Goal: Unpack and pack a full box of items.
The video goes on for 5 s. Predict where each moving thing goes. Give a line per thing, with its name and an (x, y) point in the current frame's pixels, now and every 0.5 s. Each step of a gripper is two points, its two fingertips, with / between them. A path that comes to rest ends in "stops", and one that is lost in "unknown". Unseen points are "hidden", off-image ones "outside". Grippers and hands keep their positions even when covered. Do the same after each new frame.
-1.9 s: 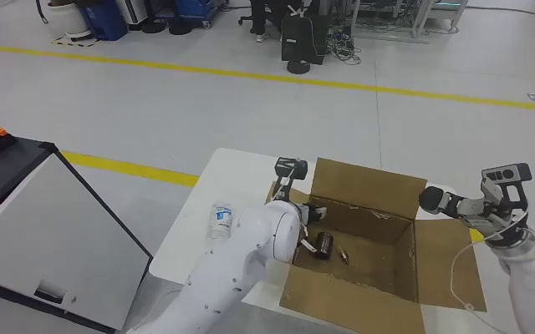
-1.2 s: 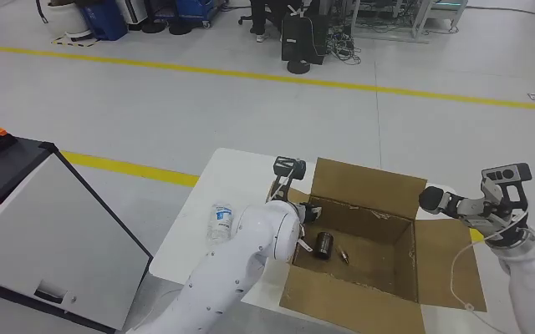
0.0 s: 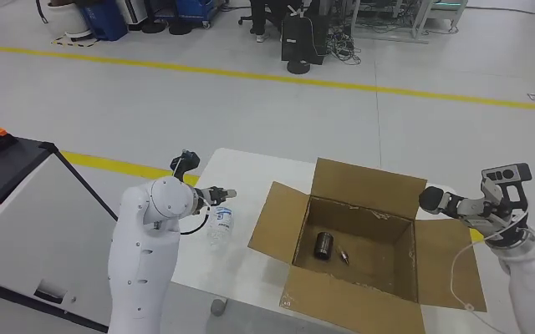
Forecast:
left gripper: (236, 193)/(226, 199) (236, 193)/(226, 199) (233, 193)/(223, 199) (220, 200)/(206, 206) (226, 218)/(202, 221) (239, 227)/(210, 226) (245, 226)/(213, 225) (247, 221)/(214, 223) (247, 220)/(214, 222) (247, 221)/(212, 223) (243, 223)/(209, 224)

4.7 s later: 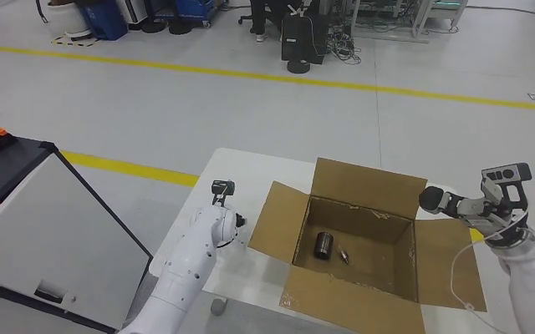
clear plastic water bottle: hidden hidden (219, 228) (219, 228) (219, 228) (218, 228) (214, 229) (213, 225) (217, 216) (220, 213) (220, 212)
left gripper: (247, 221)/(211, 224) (241, 223)/(208, 224) (237, 226)/(206, 224) (237, 227)/(206, 223) (234, 226)/(207, 222) (228, 224)/(209, 222) (223, 224)/(205, 222) (224, 218)/(204, 215) (229, 209)/(209, 205) (231, 206)/(211, 200) (231, 205)/(212, 199)

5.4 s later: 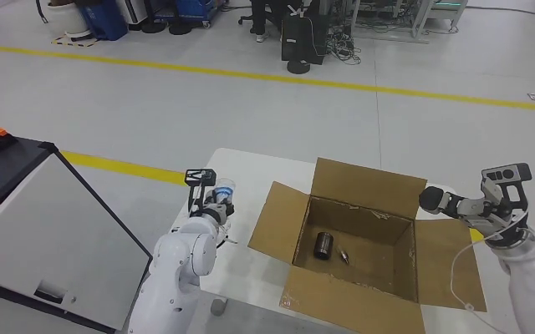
clear plastic water bottle: (221, 208) (241, 207) (271, 217) (271, 217) (301, 220) (335, 220) (357, 223) (363, 232) (365, 243) (365, 252) (365, 260)
left gripper: (232, 201)/(212, 195) (252, 201)/(235, 193) (283, 212)/(267, 200) (283, 212)/(267, 200) (315, 217)/(299, 202) (348, 216)/(332, 203) (370, 216)/(353, 206) (374, 223)/(356, 215) (378, 231)/(358, 224) (385, 236)/(358, 228) (392, 240)/(359, 231)

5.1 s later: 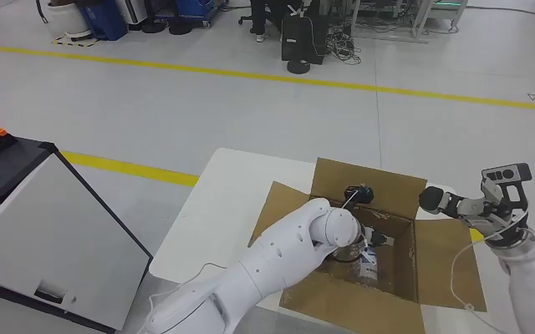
dark metal cylinder: hidden hidden hidden (310, 241) (310, 241) (310, 241) (310, 241) (310, 241) (310, 241) (310, 241) (327, 246)
left gripper: (394, 241)/(359, 232) (374, 224)/(350, 224) (354, 206)/(341, 215) (338, 202)/(327, 211) (318, 192)/(308, 203) (305, 188)/(295, 199) (300, 193)/(289, 202) (299, 204)/(287, 210) (296, 209)/(282, 214) (286, 205)/(273, 211) (319, 212)/(303, 217)
right gripper: (421, 198)/(485, 179) (443, 198)/(510, 180) (466, 199)/(533, 182) (470, 203)/(533, 187) (483, 206)/(533, 191) (496, 215)/(533, 199) (502, 219)/(533, 202) stops

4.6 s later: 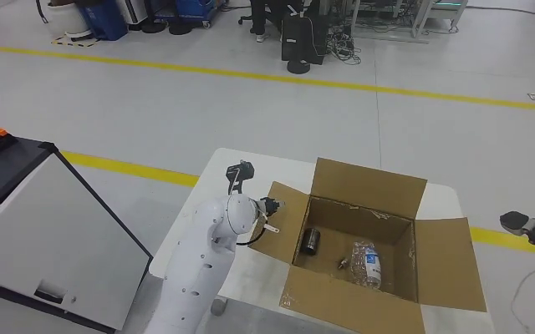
brown cardboard box: (358, 248) (366, 249) (373, 250) (373, 250) (373, 250) (373, 250) (373, 250) (373, 250) (373, 250) (373, 250) (362, 249)
dark metal cylinder: (310, 241) (331, 247) (348, 252) hidden hidden hidden hidden hidden hidden hidden hidden
small metal bit: (344, 262) (351, 265) (357, 267) hidden hidden hidden hidden hidden hidden hidden hidden
left gripper: (284, 204)/(272, 210) (327, 214)/(311, 219) (364, 225)/(345, 228) (376, 240)/(355, 240) (377, 239)/(355, 238) (342, 207)/(324, 213) (307, 186)/(292, 196) (294, 181)/(280, 193) stops
right gripper: (502, 219)/(533, 202) (502, 219)/(533, 202) (502, 219)/(533, 202) outside outside (507, 245)/(533, 222) (497, 244)/(533, 220) (472, 249)/(506, 214) (454, 251)/(477, 208) (445, 247)/(460, 203) (432, 245)/(444, 200)

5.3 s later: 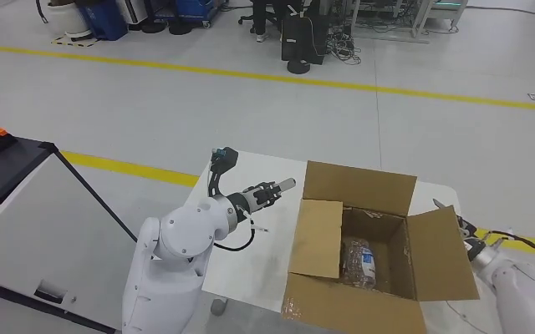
brown cardboard box: (355, 249) (345, 248) stops
left gripper: (294, 181)/(280, 193) (294, 181)/(280, 193) (294, 181)/(280, 193) (294, 181)/(280, 193) (294, 181)/(280, 193) (294, 181)/(280, 193) (294, 181)/(280, 193) (294, 181)/(280, 193) (294, 181)/(280, 193) (294, 181)/(280, 193) (293, 221)/(280, 240)
right gripper: (424, 243)/(434, 199) (419, 240)/(434, 195) (427, 247)/(454, 204) (422, 251)/(460, 208) (407, 247)/(453, 203) (394, 250)/(423, 210) (405, 254)/(443, 215) (416, 257)/(462, 220) (432, 260)/(487, 226) (468, 261)/(533, 235) (468, 261)/(533, 235)

